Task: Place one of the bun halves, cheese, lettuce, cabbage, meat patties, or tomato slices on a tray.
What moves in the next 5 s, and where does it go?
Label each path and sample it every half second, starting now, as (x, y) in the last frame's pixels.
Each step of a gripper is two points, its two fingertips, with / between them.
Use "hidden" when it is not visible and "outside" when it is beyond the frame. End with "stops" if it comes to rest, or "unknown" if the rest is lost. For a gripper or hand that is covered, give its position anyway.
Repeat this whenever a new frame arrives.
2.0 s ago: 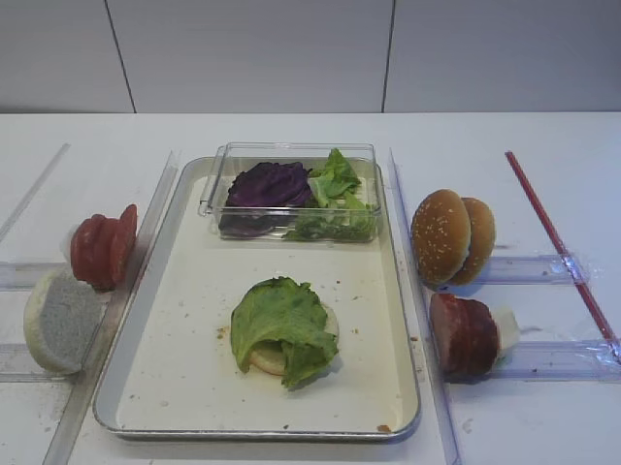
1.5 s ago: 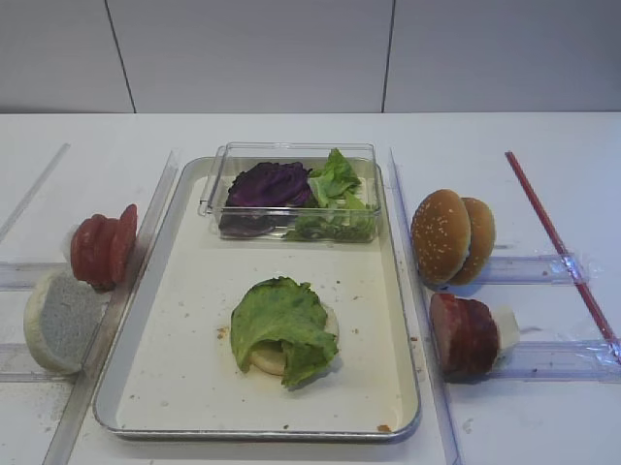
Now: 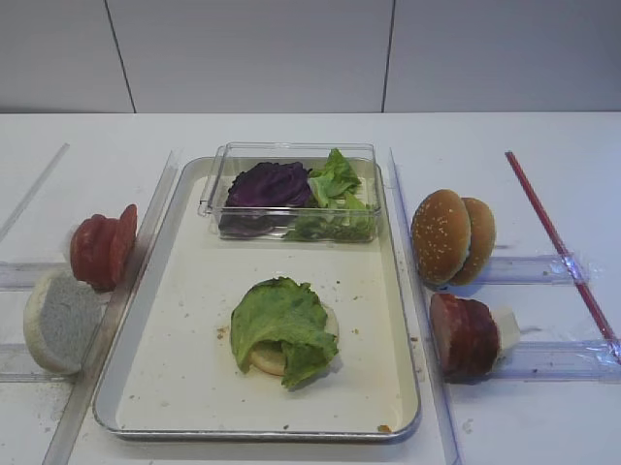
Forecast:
robot's left gripper: outside outside outside outside (38, 139)/(93, 154) (92, 167)/(139, 176) (112, 214)/(154, 221) (117, 226)/(157, 234) (125, 225)/(160, 233) (121, 233)/(152, 241) (125, 236)/(132, 238)

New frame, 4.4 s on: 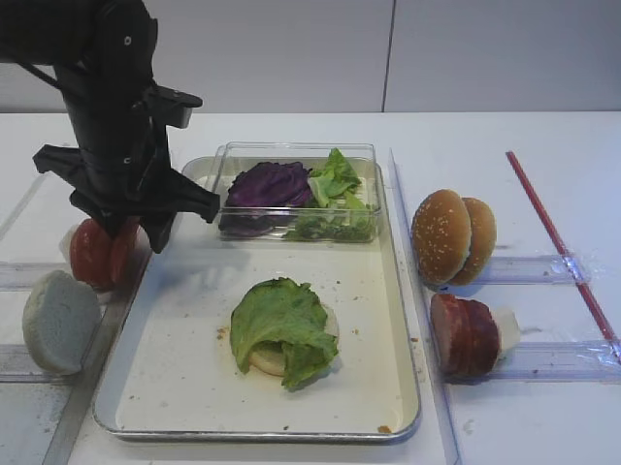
red tomato slice: (124, 246) (122, 246) (121, 246) (120, 246) (117, 240) (117, 220) (117, 192) (117, 165) (104, 191) (104, 259) (167, 252)
robot's left gripper: (124, 235)/(156, 243) (124, 236)/(135, 239) (124, 236)/(129, 238) (121, 237)/(126, 239) (118, 227)/(123, 228) (122, 202)/(127, 203) (106, 159)/(112, 160) (117, 151)/(122, 152) (98, 180)/(104, 181) (97, 251)/(103, 252) (151, 246)/(155, 244)

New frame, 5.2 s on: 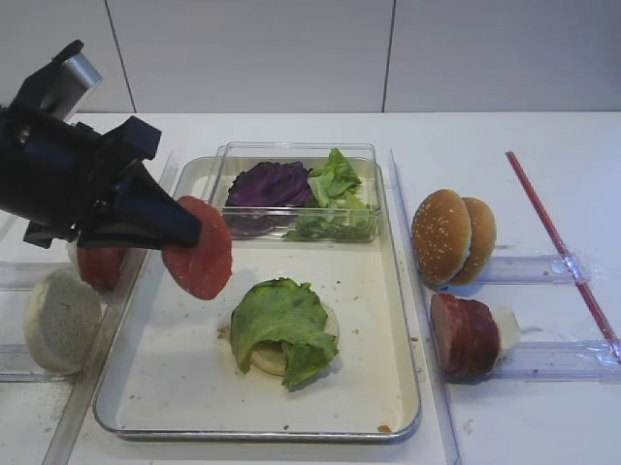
red tomato slice: (197, 248) (246, 255) (292, 283) (289, 299) (283, 296) (283, 294) (291, 310) (293, 315) (290, 315) (286, 315) (283, 316)
green lettuce leaf: (282, 328) (282, 328) (282, 328) (282, 329) (282, 329) (283, 329) (292, 335) (296, 340) (292, 339) stops
bottom bun half: (288, 335) (288, 335) (288, 335) (288, 335) (288, 335) (288, 335) (294, 338) stops
robot's left gripper: (187, 240)/(191, 238) (239, 233)/(241, 230) (288, 272)/(291, 270) (286, 291)/(289, 288) (278, 286)/(281, 284) (278, 283)/(281, 281) (285, 305)/(287, 303) (283, 311)/(295, 301) (277, 318)/(308, 290) (273, 303)/(304, 276) (252, 270)/(280, 243)

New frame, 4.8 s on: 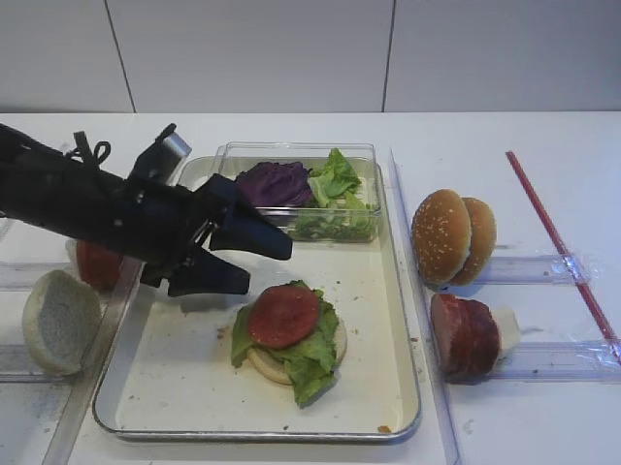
robot's left gripper: (256, 282)/(285, 255) (243, 227)/(273, 205) (187, 190)/(227, 179) (67, 201)/(119, 204) (11, 202)/(66, 211) outside outside outside outside stops

